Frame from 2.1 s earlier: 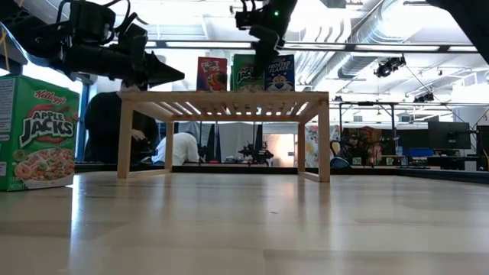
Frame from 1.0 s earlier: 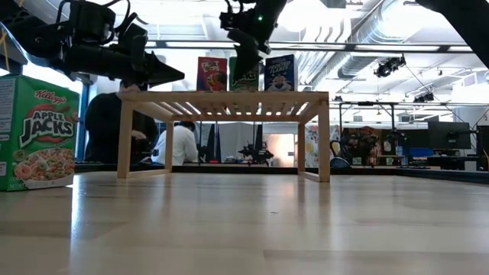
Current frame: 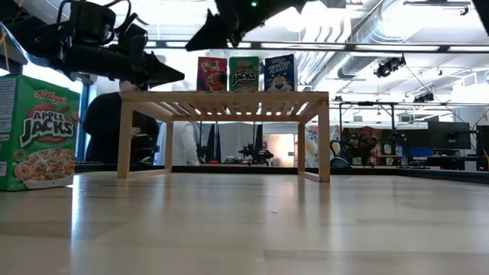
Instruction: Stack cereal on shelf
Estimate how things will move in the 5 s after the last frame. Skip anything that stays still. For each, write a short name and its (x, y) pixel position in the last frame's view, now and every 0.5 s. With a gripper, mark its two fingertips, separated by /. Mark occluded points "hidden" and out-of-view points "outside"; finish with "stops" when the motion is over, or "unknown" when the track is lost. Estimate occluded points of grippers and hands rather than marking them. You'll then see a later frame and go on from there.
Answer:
robot's right gripper: (187, 47)/(187, 47) (255, 38)/(255, 38) (345, 20)/(345, 20) outside/(442, 5) outside outside outside outside outside outside outside

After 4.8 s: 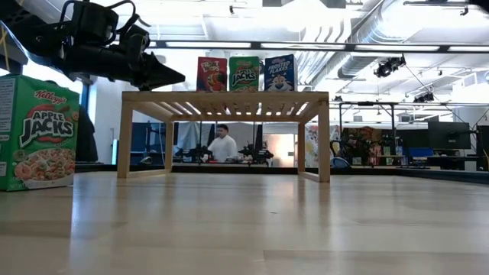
red Froot Loops cereal box: hidden (357, 104) (282, 123) (246, 134) (224, 142) (223, 142) (222, 141) (222, 141) (222, 141) (218, 119) (211, 82)
robot's left gripper: (185, 78)/(185, 78) (185, 76)/(185, 76) (185, 74)/(185, 74) (186, 73)/(186, 73) (186, 72)/(186, 72) (186, 69)/(186, 69) (193, 57)/(191, 55) (215, 85)/(203, 75) (227, 110)/(213, 107) (222, 122)/(210, 121) (209, 69)/(200, 64)
robot's right gripper: outside (343, 88)/(356, 99) (256, 105)/(264, 111) (252, 121)/(258, 124) (232, 108)/(243, 115) (256, 93)/(257, 93) (275, 80)/(275, 80) (282, 73)/(282, 73) (284, 74)/(284, 74) stops

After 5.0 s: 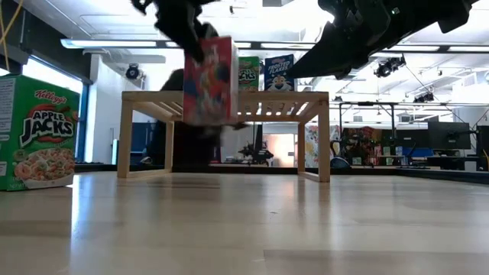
red Froot Loops cereal box: (211, 82) (212, 73) (214, 64) (214, 68) (208, 72) stops
robot's left gripper: (209, 69)/(200, 64) (206, 54)/(204, 53) (208, 47)/(207, 45) (205, 53)/(204, 53) (208, 54)/(208, 57) (202, 37)/(202, 40) (182, 63)/(184, 63) (191, 72)/(192, 72) (187, 60)/(187, 60) (217, 72)/(217, 72) (216, 73)/(216, 73)

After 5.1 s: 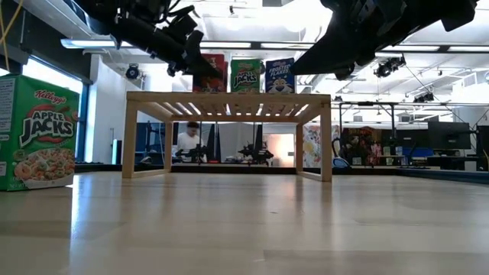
green Apple Jacks cereal box: (34, 132) (34, 132) (34, 132) (34, 132) (34, 133) (38, 134) (38, 134) (38, 134) (38, 134) (38, 134) (49, 133)
robot's left gripper: (216, 74)/(216, 74) (209, 49)/(209, 49) (123, 55)/(126, 51) (48, 59)/(71, 48) (13, 88)/(41, 80) (26, 92)/(52, 84) (43, 76)/(65, 63) (33, 74)/(56, 60) (30, 84)/(61, 73) (27, 107)/(58, 99) (42, 103)/(57, 96)
robot's right gripper: (288, 73)/(288, 73) (288, 72)/(288, 72) (290, 71)/(290, 71) (296, 66)/(296, 66) (296, 66)/(296, 66) (296, 65)/(296, 65) stops

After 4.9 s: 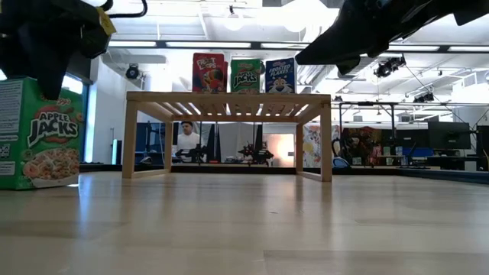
green Apple Jacks cereal box: (38, 134) (92, 130) (147, 127) (201, 124) (201, 131) (201, 138) stops
robot's left gripper: (35, 106)/(52, 99) (108, 73)/(118, 59) (183, 84)/(187, 74) (197, 102)/(198, 95) (200, 98)/(199, 90) (191, 37)/(186, 21) (161, 27)/(155, 16) (143, 25)/(138, 18) (142, 32)/(137, 26) (144, 35)/(140, 28) (147, 33)/(143, 26)
robot's right gripper: (294, 62)/(294, 62) (294, 60)/(294, 60) (293, 59)/(293, 60) (293, 59)/(293, 59) (291, 55)/(291, 55) (287, 44)/(287, 44) (251, 25)/(252, 38) (202, 57)/(211, 74) (202, 104)/(211, 111) (206, 106)/(212, 114) (205, 120)/(211, 125)

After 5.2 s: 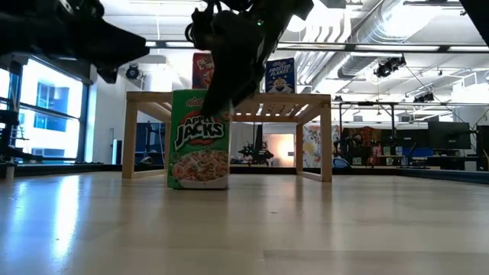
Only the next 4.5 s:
green Apple Jacks cereal box: (199, 139) (204, 50) (239, 64) (244, 70) (245, 73) stops
robot's left gripper: (148, 49)/(145, 43) (150, 55)/(148, 49) (149, 59)/(148, 54) (149, 60)/(148, 55) (149, 59)/(147, 54) (149, 59)/(147, 54) (149, 57)/(147, 51) (149, 59)/(147, 54) (149, 60)/(147, 55) (149, 64)/(148, 59)
robot's right gripper: (205, 117)/(209, 122) (208, 38)/(209, 45) (247, 52)/(248, 55) (247, 58)/(249, 61) (244, 60)/(247, 64) (239, 34)/(242, 36) (273, 54)/(273, 54) (265, 89)/(265, 89) (261, 87)/(261, 87) (265, 50)/(265, 50)

